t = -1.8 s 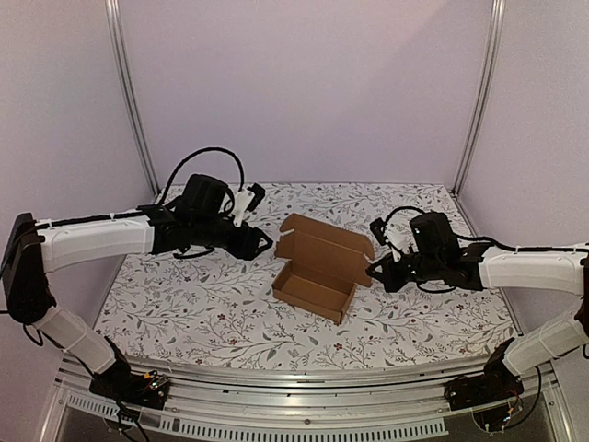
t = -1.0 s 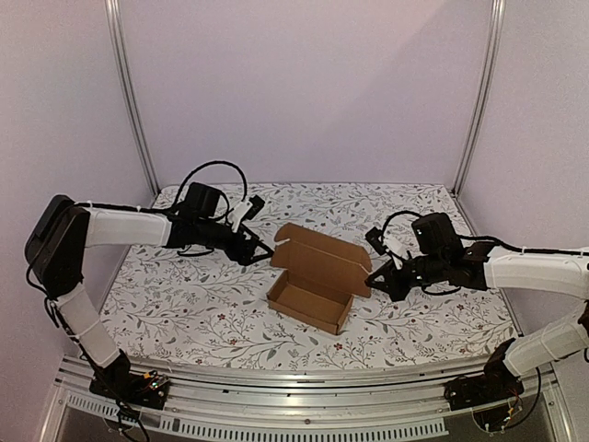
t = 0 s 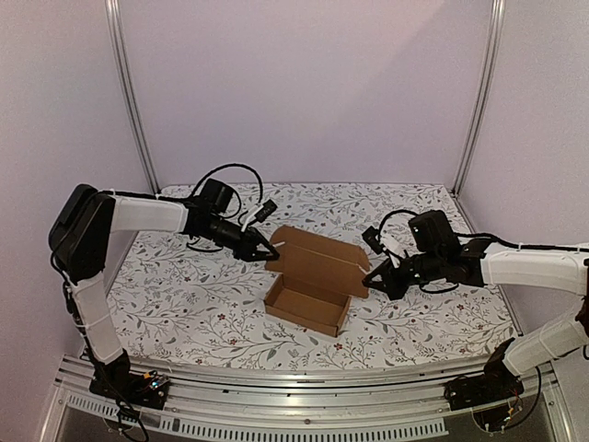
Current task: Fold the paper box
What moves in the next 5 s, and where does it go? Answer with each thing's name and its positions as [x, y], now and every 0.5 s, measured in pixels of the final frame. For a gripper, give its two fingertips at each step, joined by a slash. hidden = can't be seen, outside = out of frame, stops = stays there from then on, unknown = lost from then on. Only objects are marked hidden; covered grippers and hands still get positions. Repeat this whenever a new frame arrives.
brown cardboard box: [313, 282] [313, 282] [314, 278] [316, 275] [320, 277] [325, 281] [330, 284] [334, 287] [344, 289] [343, 290] [336, 297]
robot's left gripper: [276, 253]/[278, 257] [278, 257]/[278, 258] [277, 256]/[277, 257] [282, 253]/[282, 253] [284, 264]/[285, 264] [289, 269]/[290, 269] [296, 276]/[297, 276] [299, 279]/[300, 279] [310, 281]/[310, 281] [310, 281]/[310, 282] [305, 285]/[306, 285]
robot's right gripper: [364, 282]/[365, 282] [365, 280]/[365, 280] [360, 277]/[360, 277] [355, 267]/[356, 267] [355, 272]/[355, 271] [358, 275]/[358, 275] [361, 282]/[362, 282] [364, 286]/[364, 285] [370, 287]/[370, 287] [371, 288]/[372, 288] [368, 300]/[369, 300]

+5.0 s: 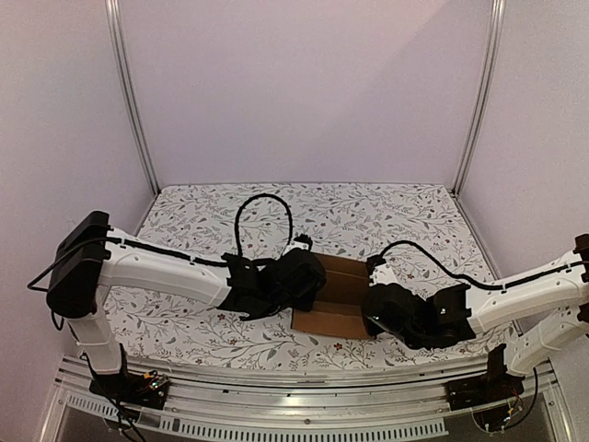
brown cardboard box: [335, 297] [338, 300] [340, 303] [343, 305] [348, 307] [353, 311] [356, 320] [354, 324] [351, 327] stops
robot's left gripper: [305, 285]/[305, 285] [304, 295]/[305, 295] [306, 296]/[307, 296] [307, 289]/[307, 289] [310, 290]/[310, 290] [317, 292]/[318, 292] [319, 303]/[321, 304] [299, 309]/[313, 316] [285, 306]/[303, 316] [279, 307]/[296, 319] [314, 292]/[330, 303]
robot's right gripper: [367, 301]/[368, 300] [357, 302]/[375, 297] [363, 282]/[392, 275] [383, 256]/[413, 250] [368, 231]/[387, 228] [351, 254]/[352, 254] [349, 272]/[349, 272] [349, 288]/[349, 288] [348, 296]/[348, 296] stops

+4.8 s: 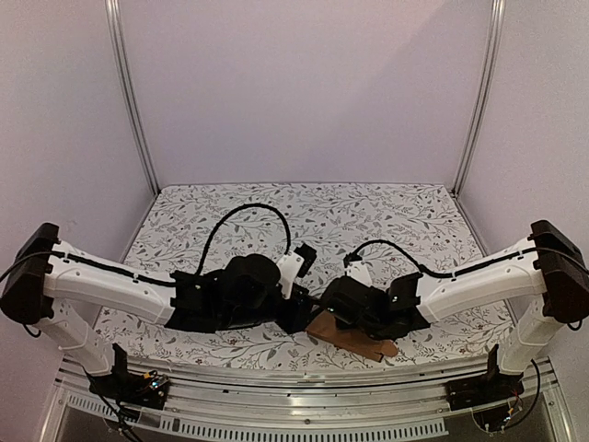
brown cardboard box: [350, 330] [349, 330] [349, 331] [350, 331] [350, 332] [346, 333] [338, 336] [335, 331] [333, 330] [327, 321] [315, 308]
robot's left gripper: [308, 292]/[325, 304] [309, 296]/[324, 305] [310, 304]/[324, 312] [311, 305]/[325, 313] [311, 307]/[326, 314] [310, 309]/[324, 316] [303, 312]/[317, 319] [293, 308]/[308, 314] [290, 306]/[305, 312] [288, 303]/[303, 307] [274, 291]/[288, 291]
robot's right gripper: [348, 300]/[348, 300] [351, 296]/[352, 296] [359, 288]/[363, 288] [373, 301]/[402, 299] [376, 316]/[403, 325] [366, 317]/[389, 328] [361, 319]/[378, 328] [352, 299]/[374, 305] [367, 304]/[391, 306] [356, 321]/[374, 323] [344, 298]/[353, 300]

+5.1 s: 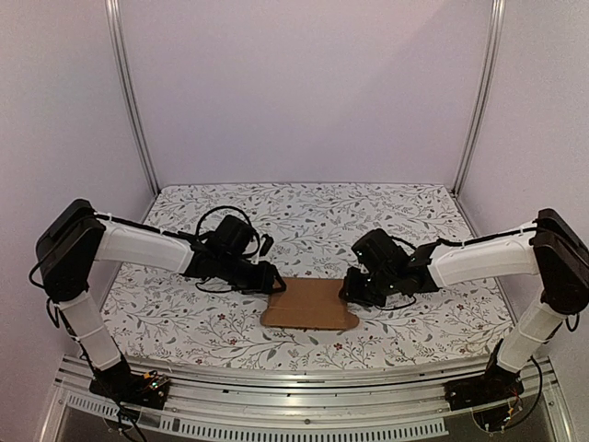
brown cardboard box: [310, 304] [301, 300] [300, 299] [302, 296] [304, 294] [306, 291] [304, 284] [291, 275] [284, 283] [284, 290] [285, 301]
robot's left gripper: [271, 288]/[285, 287] [260, 290]/[281, 286] [251, 297]/[271, 286] [259, 299]/[275, 284] [269, 298]/[279, 284] [274, 296]/[280, 284] [271, 286]/[274, 273] [258, 278]/[257, 262] [254, 288]/[252, 270] [254, 288]/[248, 271] [255, 296]/[249, 279]
robot's right gripper: [341, 294]/[346, 296] [336, 290]/[337, 290] [337, 290]/[337, 290] [340, 291]/[340, 291] [342, 292]/[343, 292] [342, 292]/[348, 293] [350, 274]/[371, 272] [344, 312]/[357, 265] [345, 316]/[349, 267] [341, 314]/[342, 272] [339, 318]/[338, 287]

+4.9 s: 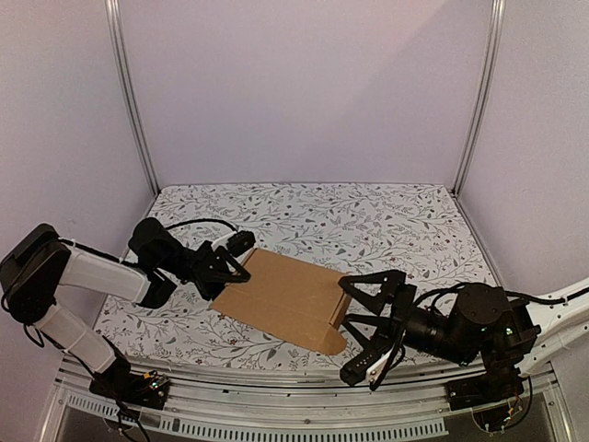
brown cardboard box: [284, 300] [286, 303] [291, 299] [306, 289] [330, 278] [325, 283] [309, 290] [299, 288] [297, 286] [292, 286] [291, 292]
robot's left gripper: [255, 295]/[249, 278] [256, 297]/[250, 281] [258, 303]/[250, 281] [261, 293]/[243, 261] [259, 285]/[241, 265] [240, 275]/[250, 273] [238, 271]/[252, 273] [250, 269]/[257, 271] [251, 267]/[252, 267] [251, 264]/[252, 264] [251, 269]/[251, 269]
robot's right gripper: [340, 318]/[339, 282] [337, 320]/[334, 297] [333, 320]/[330, 302] [349, 315]/[351, 291] [364, 309]/[371, 282] [362, 303]/[370, 278] [339, 311]/[344, 290] [331, 305]/[336, 284] [330, 305]/[336, 284] [326, 303]/[335, 284] [321, 310]/[331, 293]

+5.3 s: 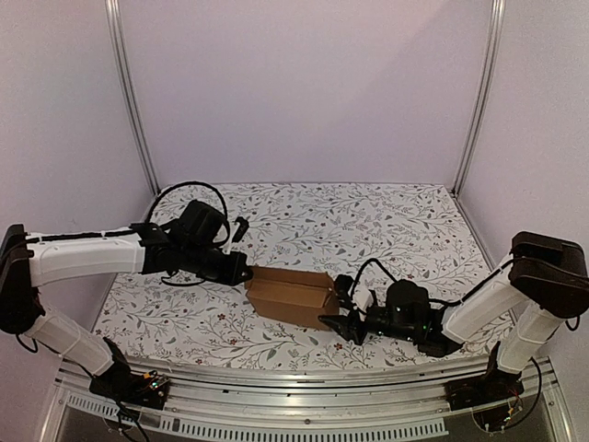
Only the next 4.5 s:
brown cardboard box: [292, 297] [294, 296] [297, 298] [300, 299] [309, 297] [315, 298] [317, 300] stops
robot's left gripper: [252, 277]/[252, 277] [256, 275]/[256, 275] [258, 277]/[258, 277] [260, 279]/[260, 279] [267, 286]/[268, 286] [274, 284]/[274, 284] [276, 283]/[277, 283] stops
robot's right gripper: [321, 315]/[332, 298] [322, 315]/[333, 300] [325, 315]/[336, 301] [327, 316]/[339, 302] [334, 310]/[357, 292] [342, 303]/[369, 283] [364, 287]/[390, 267] [364, 294]/[380, 279] [364, 290]/[372, 283] [364, 292]/[364, 291]

